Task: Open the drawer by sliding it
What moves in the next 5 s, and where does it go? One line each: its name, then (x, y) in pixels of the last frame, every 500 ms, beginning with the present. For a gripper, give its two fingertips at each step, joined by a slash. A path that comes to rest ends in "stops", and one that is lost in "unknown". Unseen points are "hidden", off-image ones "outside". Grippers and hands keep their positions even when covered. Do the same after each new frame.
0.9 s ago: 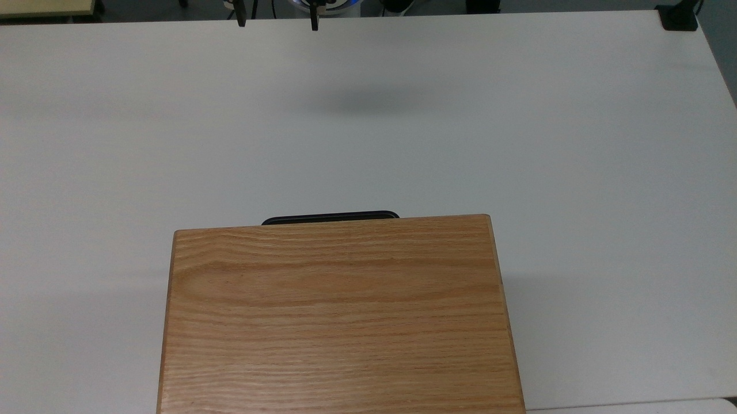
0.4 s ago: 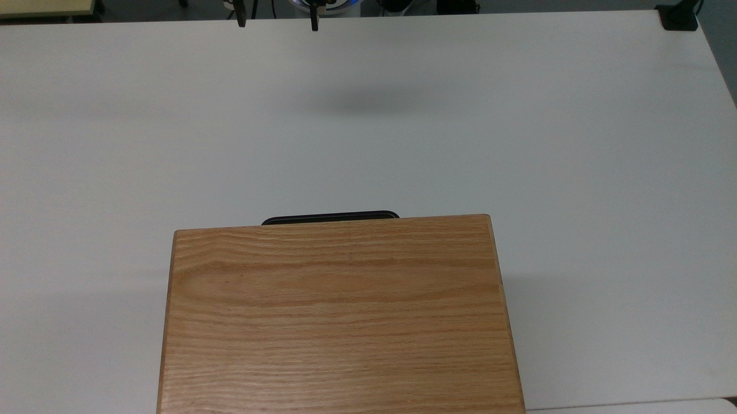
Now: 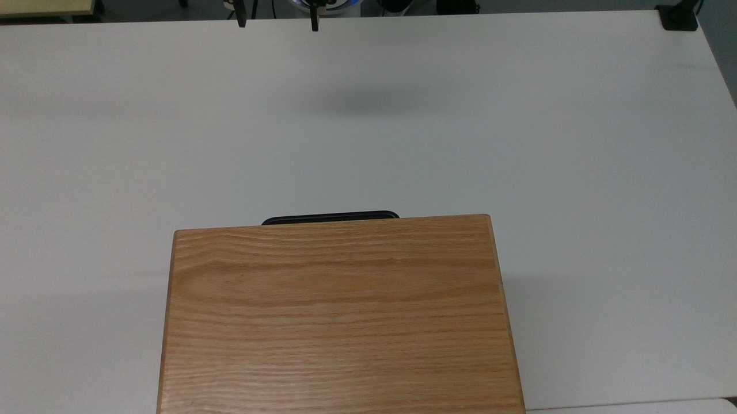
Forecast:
wooden drawer with black handle: (336, 322) (336, 322) (336, 322) (336, 322) (336, 322) (336, 322) (336, 311) (334, 277) (330, 233) (325, 197) (323, 176)
gripper: (249, 23)/(314, 26) (251, 30)/(315, 37) (274, 70)/(312, 100) (301, 138)/(311, 153) (310, 191)/(317, 205) (304, 217)/(308, 229) (305, 219)/(307, 225) (302, 173)/(306, 180) (295, 130)/(300, 136) (283, 98)/(289, 104) (281, 80)/(287, 86)

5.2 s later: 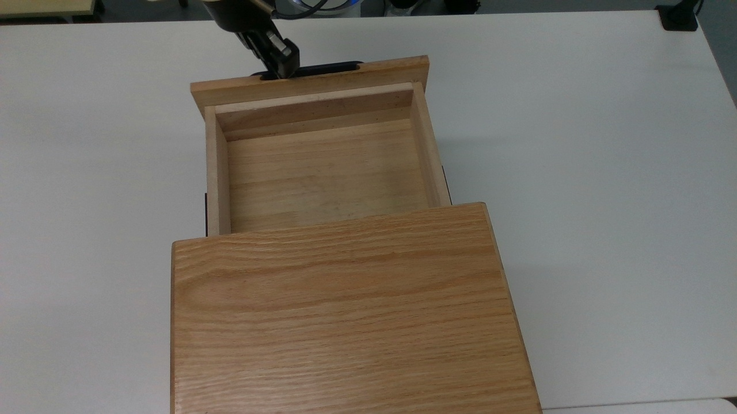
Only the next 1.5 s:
gripper: (280, 72)/(291, 81) (251, 45)/(292, 73) (238, 14)/(285, 37) (233, 9)/(296, 21)

